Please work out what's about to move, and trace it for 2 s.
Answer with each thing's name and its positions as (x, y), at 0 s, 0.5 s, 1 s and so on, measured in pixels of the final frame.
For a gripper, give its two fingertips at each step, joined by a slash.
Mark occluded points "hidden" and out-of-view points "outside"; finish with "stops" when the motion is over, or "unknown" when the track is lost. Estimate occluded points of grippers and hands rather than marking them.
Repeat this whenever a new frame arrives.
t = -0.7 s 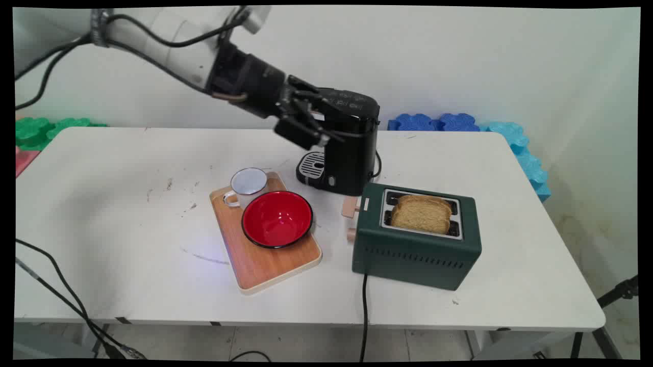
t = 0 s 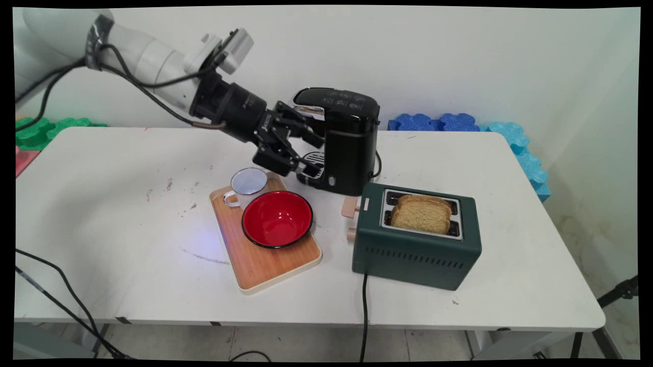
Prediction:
black robot gripper: (323, 142)/(317, 173) (335, 174)/(332, 183) (342, 185)/(339, 192) (348, 195)/(345, 201) (355, 204)/(352, 210)

